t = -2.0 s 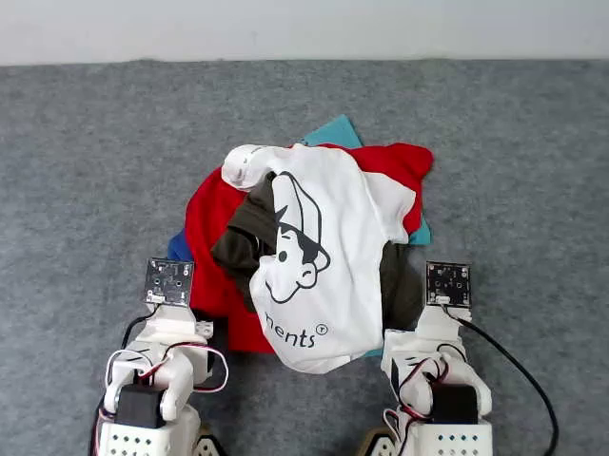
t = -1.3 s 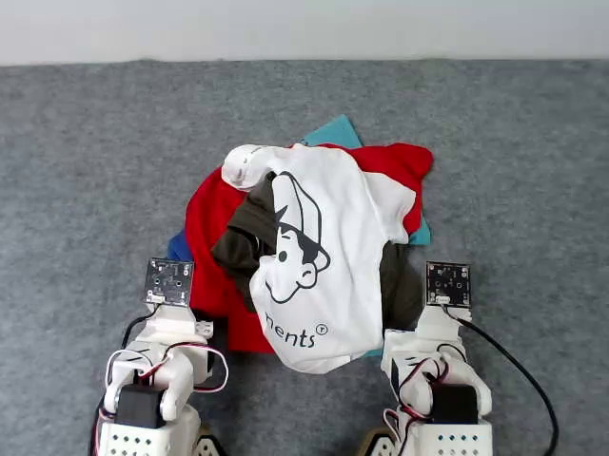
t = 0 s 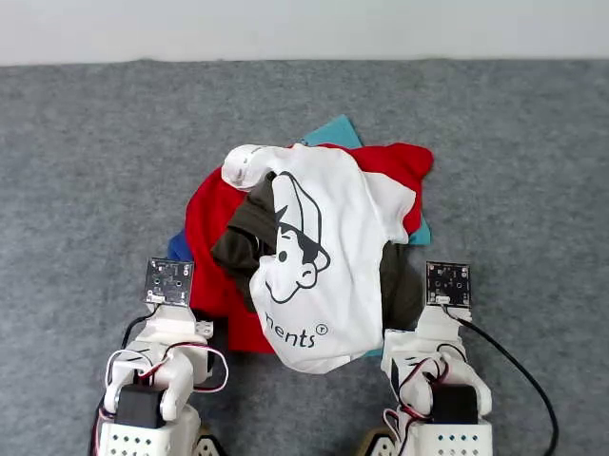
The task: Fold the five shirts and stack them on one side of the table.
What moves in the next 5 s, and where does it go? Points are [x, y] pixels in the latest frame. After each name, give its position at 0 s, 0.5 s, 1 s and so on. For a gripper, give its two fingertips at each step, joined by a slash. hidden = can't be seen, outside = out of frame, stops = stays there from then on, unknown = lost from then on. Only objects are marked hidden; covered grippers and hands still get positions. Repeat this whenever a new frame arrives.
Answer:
white printed shirt: [322, 253] [322, 253] [322, 253] [322, 253] [322, 253] [279, 232] [207, 196] [136, 161] [61, 205] [50, 250] [67, 279]
dark olive shirt: [312, 255] [312, 255] [312, 255] [312, 255] [312, 255] [309, 253] [303, 250] [298, 248] [294, 244] stops
left gripper: [183, 310]/[175, 309] [190, 304]/[181, 302] [171, 247]/[161, 245] [231, 264]/[206, 247] [290, 280]/[252, 248] [257, 257]/[220, 226] [162, 207]/[136, 189] [67, 157]/[53, 152] outside outside [145, 206]/[78, 189]

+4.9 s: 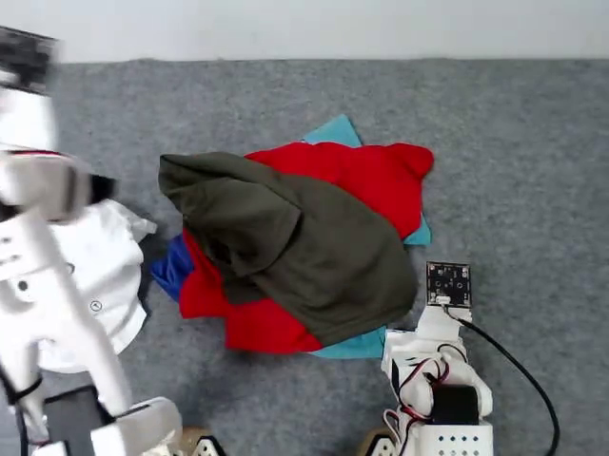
dark olive shirt: [293, 243] [293, 243] [293, 241] [293, 239] [178, 207] [63, 175] hidden [19, 293] [13, 317] stops
red shirt: [301, 241] [301, 241] [302, 240] [303, 239] [254, 214] [206, 188] [89, 216] [65, 241] [61, 253] stops
royal blue printed shirt: [233, 255] [233, 255] [233, 255] [233, 255] [230, 245] [226, 236] [226, 229] [226, 228] [226, 228] [226, 228] [209, 230]
teal printed shirt: [343, 243] [343, 243] [343, 243] [343, 242] [307, 232] [272, 222] stops
left gripper: [114, 187]/[38, 173] [270, 283]/[238, 255] [284, 292]/[263, 274] [297, 300]/[287, 293] [156, 238]/[146, 234] [14, 176]/[5, 176] outside outside [141, 205]/[76, 191] [205, 242]/[174, 231] [187, 230]/[177, 225]

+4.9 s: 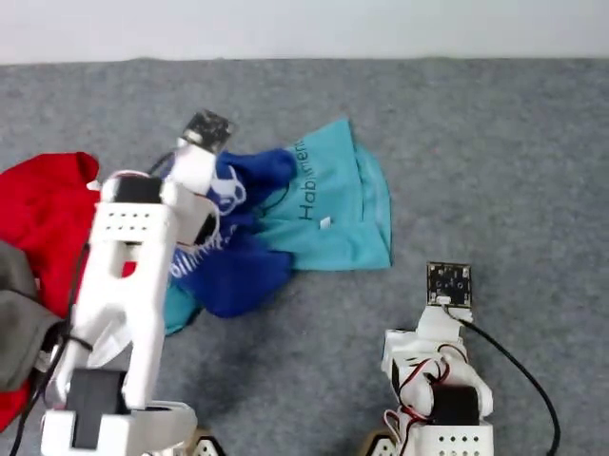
white printed shirt: [67, 283] [69, 286] [72, 290] stops
dark olive shirt: [13, 317] [14, 324] [14, 331] [14, 336] stops
red shirt: [59, 253] [53, 252] [47, 251] stops
royal blue printed shirt: [223, 230] [152, 232] [81, 234] [25, 238] [28, 248] stops
left gripper: [187, 230]/[177, 225] outside outside outside outside [97, 262]/[39, 273] [165, 290]/[102, 280] [163, 288]/[103, 279] [128, 281]/[73, 284] stops
right gripper: [434, 313]/[442, 313] [434, 313]/[442, 313] [434, 313]/[442, 313] [434, 313]/[442, 313] [434, 313]/[442, 313] [434, 313]/[442, 313] [430, 313]/[445, 314] [418, 299]/[459, 304] [416, 245]/[464, 250] [384, 228]/[416, 218] [358, 229]/[384, 219]

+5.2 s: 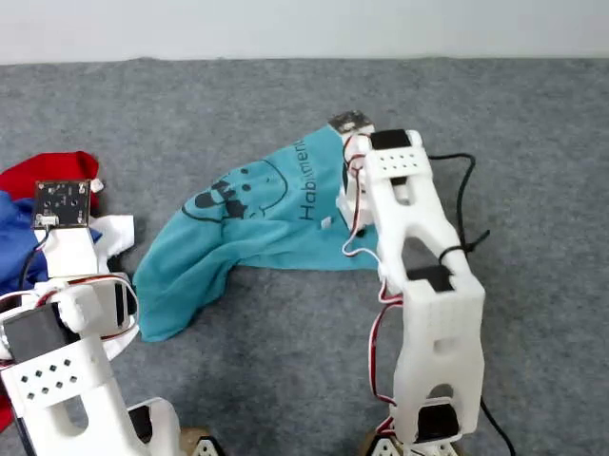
teal printed shirt: [272, 222] [272, 223] [276, 228] [282, 241] [284, 249] [287, 250] [292, 251] [293, 249] [295, 243] [296, 239] [297, 235]
left gripper: [131, 285]/[76, 287] [131, 285]/[76, 287] [131, 285]/[76, 287] [129, 283]/[74, 285] [130, 283]/[75, 285] [146, 291]/[90, 287] [190, 316]/[140, 294] [203, 308]/[169, 288] [202, 290]/[179, 274] [189, 290]/[164, 270] [176, 289]/[149, 266]
right gripper: [358, 234]/[383, 224] [364, 239]/[373, 236] [383, 283]/[391, 279] [397, 310]/[407, 305] [390, 303]/[399, 298] [420, 317]/[428, 312] [430, 317]/[440, 313] [414, 311]/[424, 307] [425, 313]/[438, 307] [429, 305]/[450, 297] [433, 298]/[461, 287]

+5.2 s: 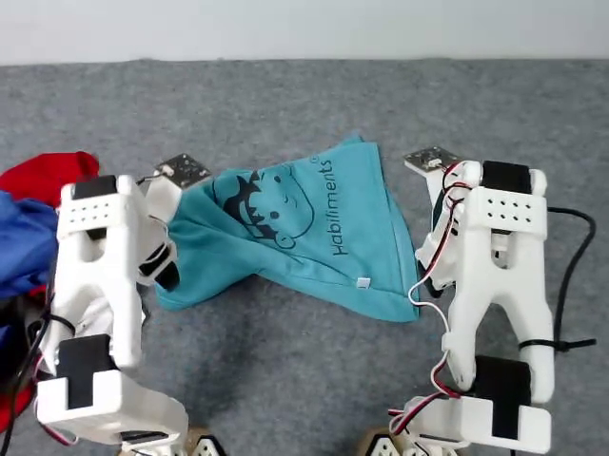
teal printed shirt: [297, 233] [293, 232] [293, 232] [293, 232] [293, 232] [296, 236] [299, 239] [290, 243] [285, 245] stops
left gripper: [171, 289]/[143, 264] [175, 253]/[145, 239] [162, 255]/[126, 234] [168, 293]/[131, 264] [172, 293]/[156, 281] [172, 293]/[159, 284] [171, 293]/[162, 287] [146, 297]/[136, 292] [135, 294]/[126, 290] stops
right gripper: [435, 295]/[466, 283] [435, 295]/[466, 283] [435, 295]/[466, 283] [435, 295]/[466, 283] [435, 295]/[466, 283] [438, 292]/[470, 280] [442, 289]/[474, 277] [402, 303]/[432, 290] [375, 320]/[402, 304] [373, 320]/[399, 303] [373, 324]/[393, 310]

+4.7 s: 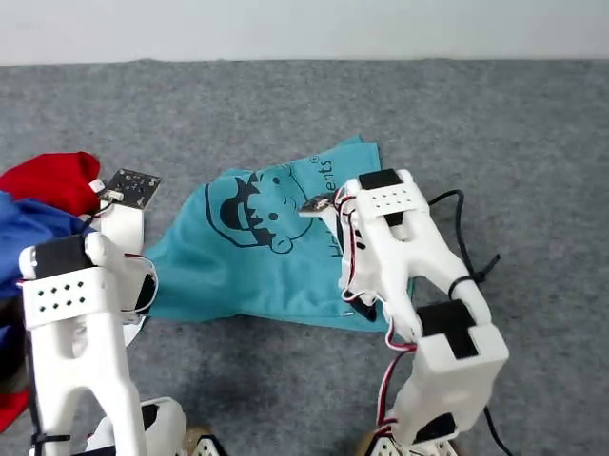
teal printed shirt: [285, 245] [285, 246] [287, 238] [289, 219] [287, 195] [285, 177] [285, 268] [290, 264] [311, 247] [311, 232] [308, 217]
left gripper: [135, 294]/[126, 290] [135, 294]/[126, 290] [131, 277]/[121, 273] [121, 241]/[112, 237] [71, 155]/[60, 154] [18, 76]/[5, 78] [2, 198]/[1, 198] [51, 145]/[18, 136] [133, 118]/[115, 114] [153, 102]/[139, 98] [164, 87]/[151, 82]
right gripper: [372, 320]/[398, 302] [373, 328]/[388, 318] [392, 305]/[401, 298] [431, 245]/[440, 240] [492, 153]/[506, 148] [554, 70]/[573, 64] [582, 176]/[600, 177] [550, 203]/[567, 197] [506, 151]/[520, 144] [484, 118]/[497, 111] [466, 89]/[477, 83]

